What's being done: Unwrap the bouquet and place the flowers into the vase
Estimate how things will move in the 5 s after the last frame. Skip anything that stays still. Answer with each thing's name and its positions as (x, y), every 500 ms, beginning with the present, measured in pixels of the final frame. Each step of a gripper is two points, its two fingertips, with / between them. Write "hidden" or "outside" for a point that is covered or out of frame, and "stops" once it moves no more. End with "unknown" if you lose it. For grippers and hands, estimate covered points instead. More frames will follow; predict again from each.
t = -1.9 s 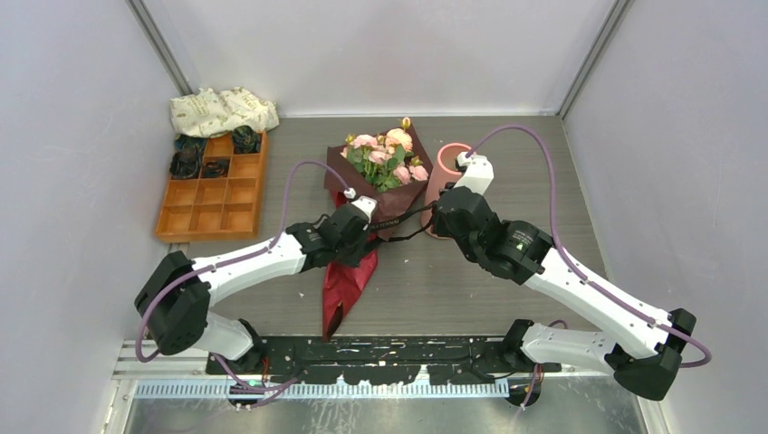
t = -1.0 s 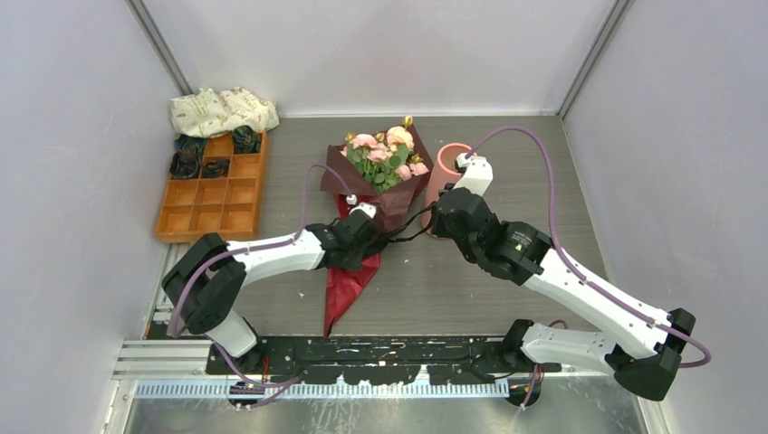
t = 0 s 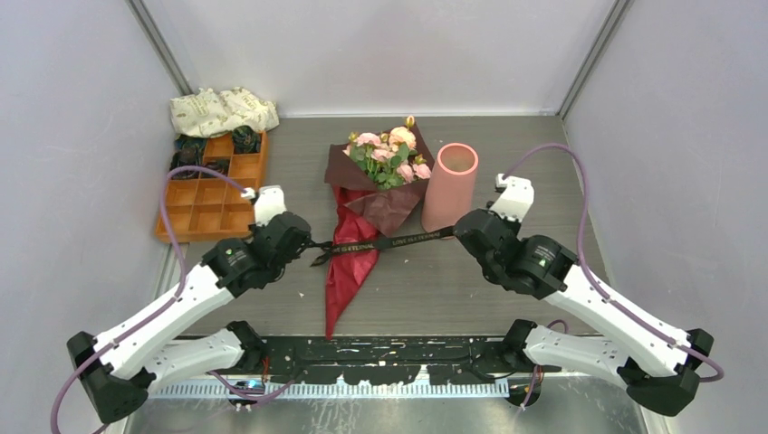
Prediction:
maroon wrapping paper: (374, 223) (371, 227) (371, 228) (371, 228) (371, 228) (371, 228) (371, 228) (371, 228) (380, 235) (383, 237) (377, 242)
black ribbon with gold lettering: (383, 243) (384, 270) (384, 276) (384, 276) (384, 276) (384, 276) (384, 276) (384, 276) (366, 276) (359, 276) (356, 276)
robot's left gripper: (282, 241)/(283, 241) (243, 243)/(247, 242) (242, 236)/(268, 229) (292, 234)/(316, 231) (321, 236)/(344, 234) (323, 235)/(345, 233) (321, 234)/(343, 233) (318, 233)/(340, 231) (332, 221)/(357, 218) (355, 207)/(377, 205) (343, 202)/(343, 202)
robot's right gripper: (486, 226)/(487, 226) (523, 232)/(544, 241) (415, 230)/(445, 232) (386, 209)/(417, 210) (371, 231)/(402, 231) (377, 231)/(404, 237) (379, 210)/(402, 218) (392, 208)/(393, 208) (432, 218)/(432, 219) (445, 236)/(445, 236) (444, 238)/(444, 238)

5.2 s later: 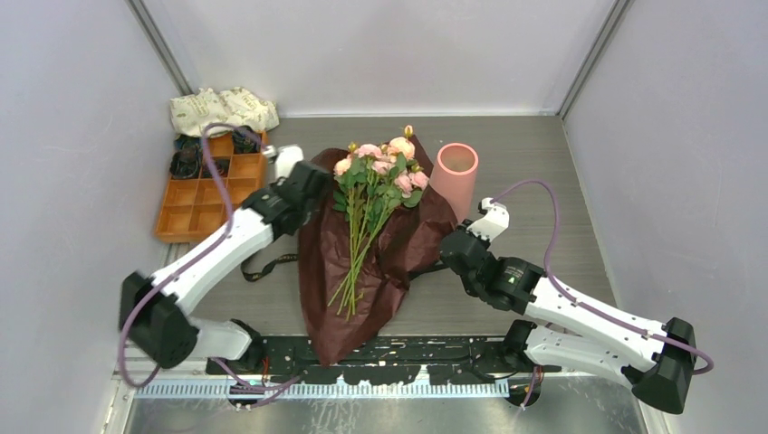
maroon wrapping paper: (372, 246) (362, 266) stops
large pink rose stem: (361, 223) (347, 243) (347, 243) (347, 243) (347, 243) (347, 243) (347, 243) (347, 243) (347, 243) (348, 233) (356, 163)
peach rose stem with tall bud: (382, 216) (370, 231) stops
leafy peach rose stem: (350, 228) (334, 248) stops
rust-orange flower stem: (359, 242) (352, 261) stops
white flower stem: (368, 230) (362, 244) stops
small pink rose stem: (383, 237) (377, 256) (377, 257) (377, 257) (377, 257) (377, 257) (377, 257) (377, 257) (377, 257) (380, 256) (384, 254)
robot's left gripper: (296, 206)/(297, 206) (254, 249)/(263, 246) (259, 232)/(266, 229) (302, 253)/(303, 252) (312, 258)/(313, 258) (317, 260)/(317, 260) (289, 229)/(294, 227) (268, 241)/(275, 238) stops
robot's right gripper: (446, 239)/(446, 239) (454, 243)/(460, 246) (447, 223)/(456, 225) (386, 256)/(387, 256) (427, 284)/(427, 284) (416, 277)/(423, 277) (365, 237)/(379, 235) (346, 224)/(356, 222) (352, 220)/(357, 219) (351, 204)/(352, 203) (348, 152)/(349, 152)

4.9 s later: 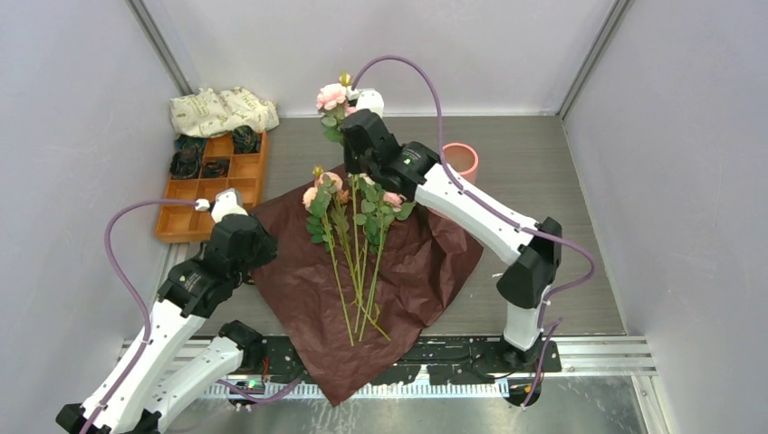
large pink rose stem: (344, 170) (440, 108) (490, 68) (473, 73) (461, 93) (448, 113) (459, 117) (472, 119) stops
robot's left gripper: (268, 243)/(274, 241) (274, 242)/(280, 240) (280, 240)/(287, 237) (282, 240)/(288, 237) (283, 240)/(289, 238) (283, 241)/(289, 239) (290, 242)/(296, 240) (319, 236)/(326, 234) (361, 220)/(369, 219) (371, 214)/(383, 213) (375, 211)/(388, 211)
robot's right gripper: (349, 156)/(350, 156) (387, 103)/(388, 102) (515, 25)/(517, 25) (485, 29)/(487, 29) (480, 52)/(482, 52) (446, 113)/(451, 113) (456, 123)/(499, 128) (455, 141)/(495, 143) (445, 165)/(476, 167) (445, 179)/(474, 180) (449, 181)/(478, 182)

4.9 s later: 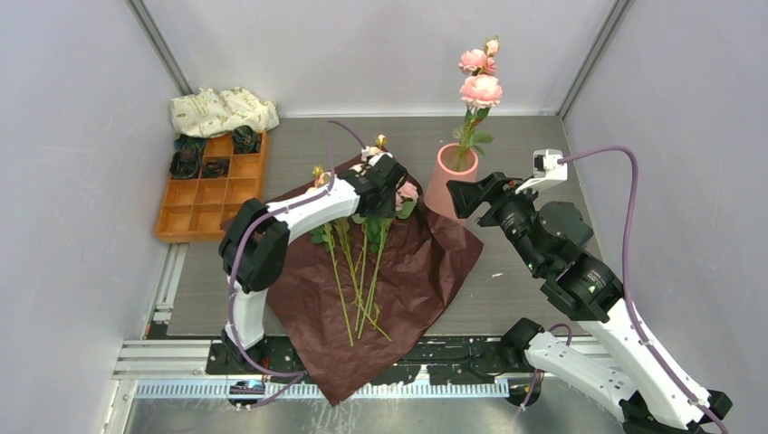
peach rose stem with tall bud: (372, 231) (372, 230) (373, 228) (367, 161) (388, 102) (432, 58) (462, 59) (466, 83) (463, 110) (464, 135) (487, 144)
robot's left gripper: (374, 213)/(387, 213) (379, 207)/(389, 208) (382, 205)/(383, 205) (370, 170)/(371, 170) (377, 119)/(378, 119) (443, 65)/(443, 65) (465, 32)/(466, 33) (476, 93)/(476, 94) (457, 126)/(467, 135) (425, 125)/(440, 137) (336, 151)/(355, 158)
robot's right gripper: (449, 181)/(478, 182) (451, 184)/(480, 185) (452, 185)/(481, 186) (457, 185)/(485, 187) (473, 188)/(500, 189) (486, 196)/(514, 197) (487, 198)/(516, 198) (488, 200)/(517, 200) (482, 203)/(513, 203) (477, 202)/(507, 201) (431, 201)/(459, 199)

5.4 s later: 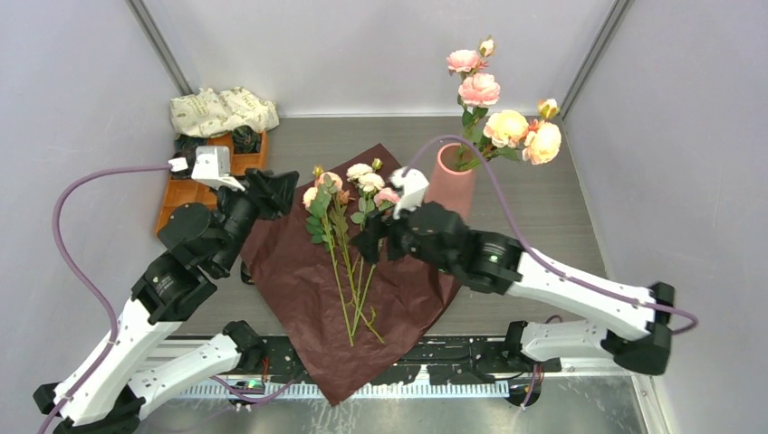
leafy peach rose stem: (330, 249) (330, 249) (330, 249) (329, 250) (328, 251) (328, 235) (335, 155) (433, 71) (450, 65) (445, 83) (454, 107)
robot's left gripper: (276, 171)/(297, 171) (248, 186)/(270, 183) (236, 190)/(260, 186) (234, 191)/(259, 187) (235, 191)/(260, 187) (236, 191)/(261, 187) (238, 191)/(263, 187) (255, 189)/(280, 186) (268, 186)/(292, 184) (271, 185)/(295, 183) (277, 186)/(301, 184)
robot's right gripper: (354, 237)/(383, 224) (316, 259)/(339, 247) (322, 253)/(338, 246) (321, 240)/(335, 235) (326, 243)/(331, 242) (323, 232)/(324, 231) (332, 159)/(333, 159) (431, 69)/(433, 68) (449, 27)/(451, 27) (446, 58)/(448, 58) (449, 104)/(450, 104)

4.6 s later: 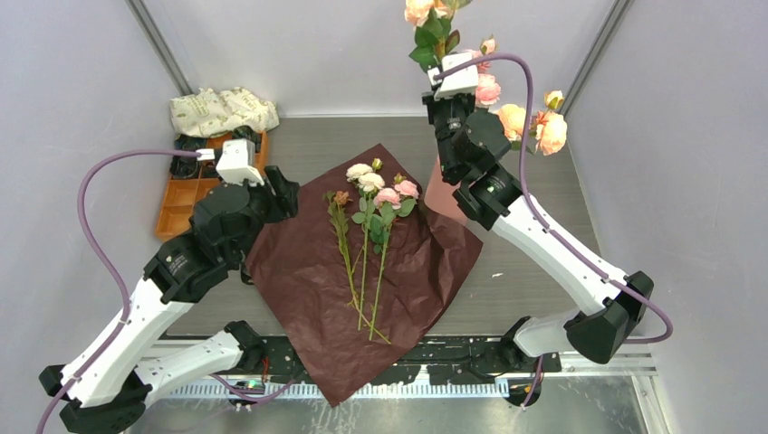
leafy peach rose stem: (442, 90) (457, 115) (470, 142) (476, 153) stops
rust-orange flower stem: (354, 266) (354, 266) (354, 266) (354, 266) (354, 266) (354, 266) (350, 253) (342, 229) (327, 200) (352, 161) (392, 118)
robot's left gripper: (272, 185)/(296, 183) (280, 185)/(303, 184) (302, 188)/(326, 187) (323, 199)/(345, 198) (327, 214)/(345, 211) (332, 232)/(344, 230) (340, 231)/(342, 230) (334, 198)/(335, 198) (313, 161)/(314, 161) (326, 107)/(326, 107) (380, 44)/(381, 45)
robot's right gripper: (443, 72)/(445, 72) (452, 112)/(454, 111) (453, 130)/(492, 128) (481, 140)/(524, 139) (483, 159)/(525, 157) (487, 174)/(526, 172) (476, 183)/(512, 179) (474, 189)/(507, 184) (472, 197)/(504, 191) (473, 201)/(504, 195) (481, 204)/(511, 197)

